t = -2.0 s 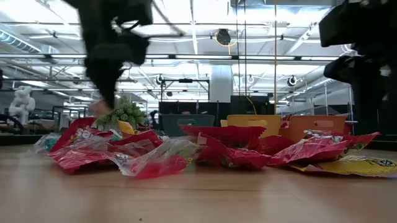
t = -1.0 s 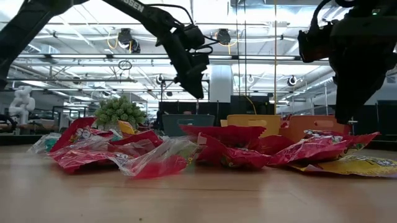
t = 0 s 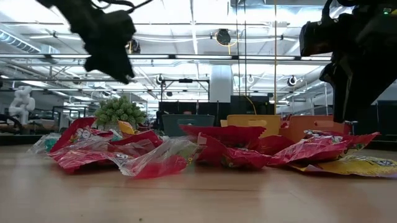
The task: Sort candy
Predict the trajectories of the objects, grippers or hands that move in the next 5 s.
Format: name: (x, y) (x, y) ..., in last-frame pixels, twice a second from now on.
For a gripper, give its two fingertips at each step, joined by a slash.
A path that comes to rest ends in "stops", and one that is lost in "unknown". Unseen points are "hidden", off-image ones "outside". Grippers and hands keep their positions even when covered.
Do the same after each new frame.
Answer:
green wrapped candy: (48, 144) (48, 144) (43, 145) (103, 74) (182, 89) hidden hidden hidden hidden hidden hidden
robot's left gripper: (129, 84)/(135, 78) (77, 121)/(74, 120) (53, 160)/(49, 162) (103, 81)/(103, 80) (181, 93)/(182, 93) (193, 100)/(195, 102) (176, 65)/(180, 64) (124, 76)/(128, 71) (94, 133)/(103, 130) (79, 141)/(79, 141) (137, 86)/(138, 86)
robot's right gripper: (346, 122)/(338, 123) (359, 121)/(346, 122) (367, 121)/(352, 122) (364, 119)/(350, 121) (342, 117)/(339, 121) (331, 117)/(333, 122) (335, 119)/(332, 121) (337, 119)/(328, 120) (337, 119)/(328, 120) (342, 118)/(333, 120) (338, 118)/(330, 120)

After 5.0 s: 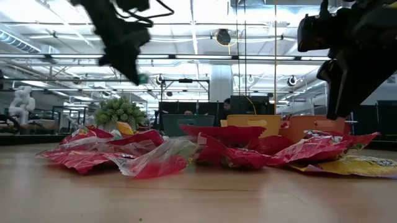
green wrapped candy: (142, 79) (194, 95) hidden hidden hidden hidden hidden hidden hidden hidden hidden
robot's left gripper: (137, 86)/(138, 86) (187, 99)/(189, 98) (198, 92)/(201, 91) (183, 91)/(187, 89) (128, 81)/(133, 76) (119, 77)/(118, 71) (89, 85)/(83, 79) (86, 72)/(78, 65) (97, 65)/(90, 59) (100, 65)/(96, 58) (102, 65)/(98, 59)
robot's right gripper: (338, 118)/(330, 120) (312, 114)/(317, 118) (311, 114)/(319, 119) (313, 114)/(317, 118) (298, 108)/(298, 112) (218, 70)/(223, 77) (166, 105)/(176, 107) (165, 164)/(174, 164) (172, 82)/(173, 83) (186, 87)/(193, 89) (189, 88)/(200, 90)

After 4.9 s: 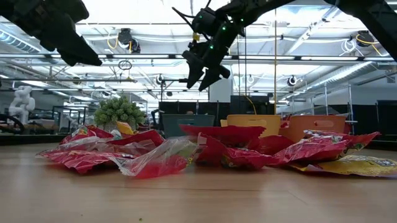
green wrapped candy: (115, 136) (115, 136) (115, 136) (115, 136) hidden (145, 85) hidden hidden hidden hidden hidden
robot's left gripper: (102, 65)/(98, 59) (101, 65)/(97, 58) (97, 62)/(89, 56) (88, 59)/(75, 51) (87, 59)/(75, 51) (87, 59)/(75, 51) (89, 58)/(78, 49) (100, 64)/(95, 57) (102, 66)/(98, 61) (99, 69)/(92, 59) (98, 68)/(89, 59)
robot's right gripper: (187, 87)/(198, 90) (184, 73)/(194, 77) (151, 80)/(164, 87) (109, 124)/(125, 128) (119, 137)/(129, 138) (125, 105)/(126, 106) (175, 75)/(176, 75) (191, 91)/(196, 93) (209, 99)/(217, 100) (215, 80)/(223, 80) (237, 68)/(248, 70)

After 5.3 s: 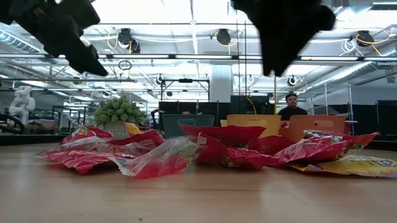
red candy packet: (273, 146) (273, 146) (273, 146) (273, 146) (273, 146) (273, 146) (273, 146) (273, 146) (273, 146) (275, 145) (281, 130)
robot's left gripper: (107, 76)/(97, 66) (109, 128)/(110, 127) (118, 154)/(120, 154) (161, 100)/(161, 100) (177, 86)/(178, 86) (178, 95)/(182, 95) (175, 79)/(179, 78) (133, 78)/(135, 74) (112, 78)/(113, 72) (97, 87)/(96, 84) (113, 79)/(109, 77)
robot's right gripper: (269, 75)/(279, 76) outside outside outside outside outside outside (335, 33)/(340, 46) (247, 69)/(257, 74) (249, 118)/(276, 122) (280, 175)/(303, 172)

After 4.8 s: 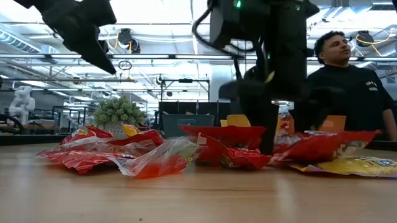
red candy packet: (279, 144) (284, 108) (284, 85) hidden hidden hidden hidden hidden hidden hidden hidden
red candy packet: hidden hidden hidden hidden hidden hidden hidden hidden (229, 102) (261, 57) (293, 69)
robot's left gripper: (115, 74)/(112, 70) (111, 91)/(106, 88) (111, 99)/(106, 96) (112, 102)/(109, 99) (114, 103)/(112, 100) (114, 103)/(112, 100) (113, 101)/(110, 97) (110, 99)/(106, 94) (111, 99)/(107, 94) (112, 99)/(108, 93) (115, 96)/(111, 91)
robot's right gripper: (268, 158)/(301, 155) (290, 139)/(293, 139) (276, 91)/(276, 91) (289, 95)/(294, 93) (280, 98)/(292, 95) (272, 89)/(284, 88) (221, 83)/(230, 86) (214, 156)/(224, 153) (226, 109)/(228, 110) (263, 57)/(264, 57) (295, 77)/(297, 77)

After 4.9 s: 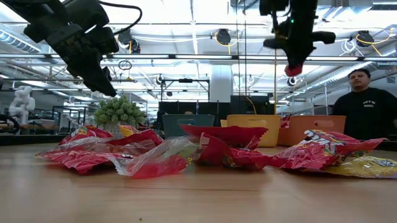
red candy packet: hidden hidden hidden hidden hidden hidden hidden hidden (216, 81) (255, 76) (291, 95)
yellow candy packet: (128, 132) (128, 132) (128, 132) (128, 132) (128, 132) (128, 132) (124, 133) (121, 134) stops
robot's right gripper: (293, 73)/(294, 73) (297, 84)/(306, 82) (300, 84)/(313, 80) (289, 77)/(301, 74) (234, 53)/(245, 65) (218, 69)/(225, 81) (189, 137)/(199, 137) (191, 129)/(192, 129) (224, 74)/(224, 74) (263, 72)/(263, 72) (290, 92)/(291, 92)

